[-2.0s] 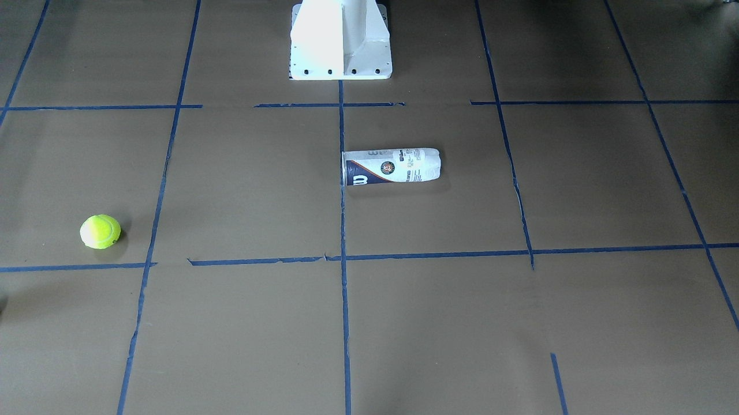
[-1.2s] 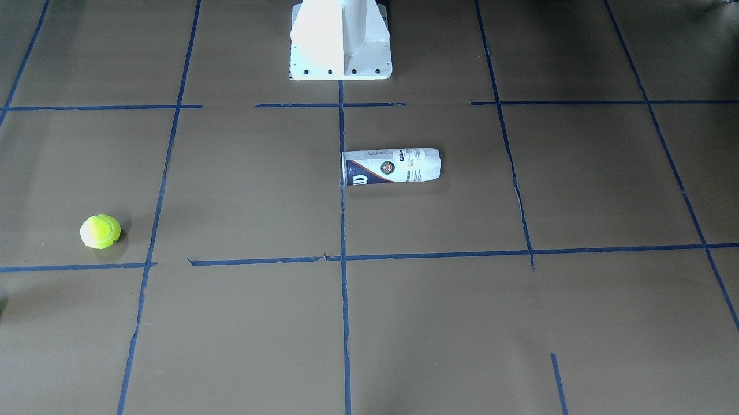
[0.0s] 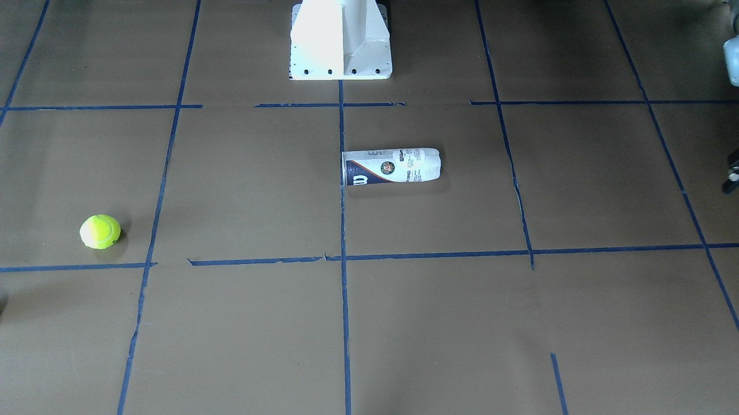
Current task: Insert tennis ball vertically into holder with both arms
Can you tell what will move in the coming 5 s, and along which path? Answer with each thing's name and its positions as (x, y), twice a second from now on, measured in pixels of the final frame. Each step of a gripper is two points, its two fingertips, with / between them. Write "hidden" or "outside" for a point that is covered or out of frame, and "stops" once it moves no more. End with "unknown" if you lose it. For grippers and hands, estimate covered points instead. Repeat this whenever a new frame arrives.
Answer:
robot's left gripper: outside/(719, 197) (634, 236)/(587, 200) (477, 220)/(444, 182) (393, 188)/(370, 156) (369, 166)/(357, 134) (362, 167)/(354, 137) (359, 174)/(353, 145) (358, 188)/(352, 158) (359, 190)/(353, 161) (356, 194)/(350, 166) (353, 193)/(349, 166)

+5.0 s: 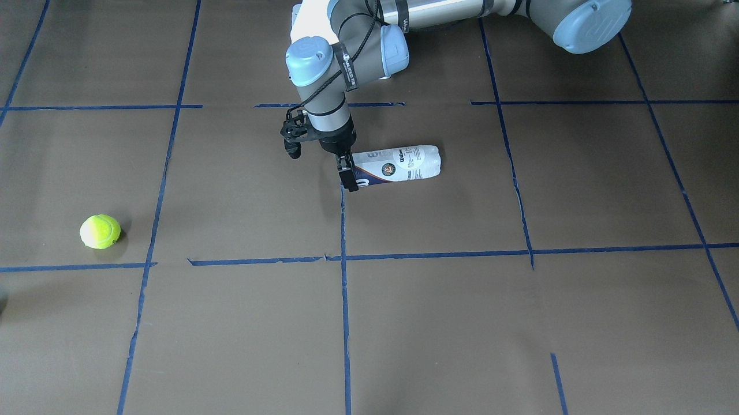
white tennis ball can: (393, 165) (388, 166) (368, 158) (340, 146) (312, 134) (323, 146) (335, 158) (342, 168) (347, 177) stops
robot's left gripper: (353, 193)/(348, 166) (344, 187)/(340, 161) (344, 185)/(338, 159) (330, 171)/(319, 142) (288, 147)/(272, 113) (298, 130)/(282, 93) (336, 149)/(320, 113) (351, 176)/(333, 142) (353, 184)/(336, 151) stops

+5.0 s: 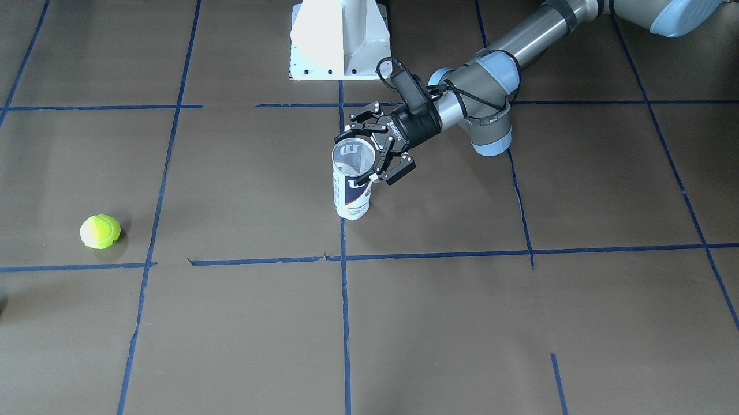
yellow tennis ball: (100, 232) (100, 232) (100, 232) (100, 232) (100, 232) (100, 232) (100, 232) (100, 232) (104, 232) (136, 217) (186, 193)
robot's right gripper: outside outside outside outside (24, 247)/outside (92, 250)/(39, 271) (108, 256)/(60, 276) (119, 252)/(74, 272) (121, 252)/(84, 269) (143, 248)/(111, 261) (216, 221)/(180, 229)

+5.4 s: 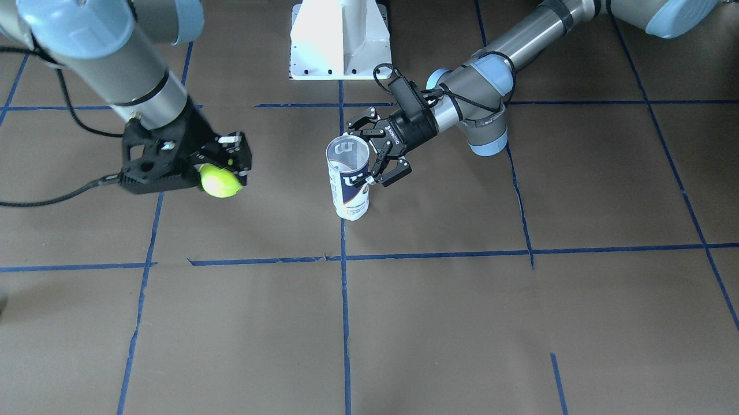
yellow tennis ball: (222, 176) (310, 145) hidden hidden hidden hidden hidden hidden hidden hidden hidden
robot's right gripper: (272, 184)/(233, 189) (348, 153)/(308, 155) (376, 156)/(338, 155) (383, 152)/(333, 151) (372, 152)/(319, 153) (276, 193)/(219, 202) (113, 264)/(47, 286) outside outside outside outside

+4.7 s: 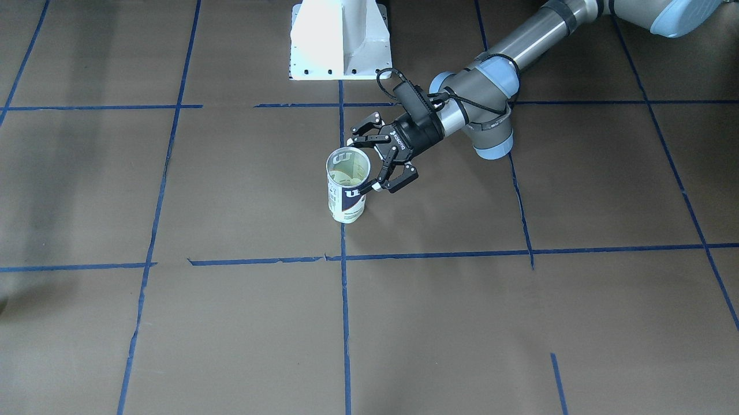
yellow tennis ball: hidden hidden hidden (28, 296) (110, 235) (192, 173) (260, 134) (293, 145) (327, 156) (340, 169) (342, 183)
robot's right gripper: outside outside outside (29, 334)/outside (135, 247)/(94, 258) (252, 157)/(213, 164) (329, 136)/(291, 140) (367, 149)/(329, 152) (368, 156)/(331, 157) (376, 153)/(323, 156) (372, 155)/(319, 159)

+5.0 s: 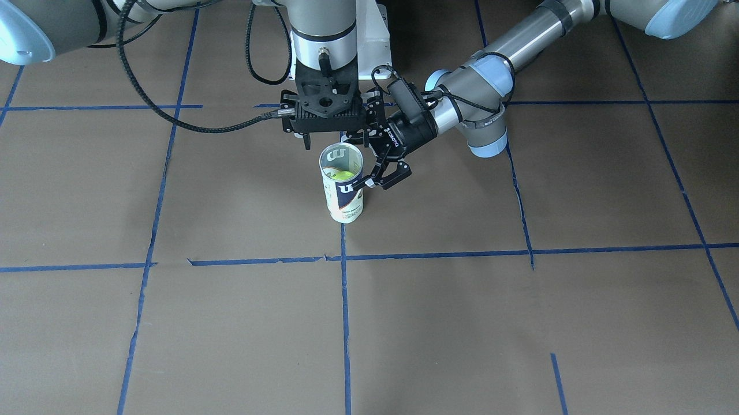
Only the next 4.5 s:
robot's left gripper: (351, 191)/(332, 158) (354, 188)/(332, 151) (364, 185)/(337, 144) (410, 234)/(374, 194) (534, 299)/(484, 261) (657, 308)/(599, 280) (738, 270)/(682, 253) outside outside outside
robot's right gripper: (371, 156)/(317, 160) (312, 185)/(254, 195) (200, 232)/(137, 250) (38, 267)/outside outside outside outside outside outside outside

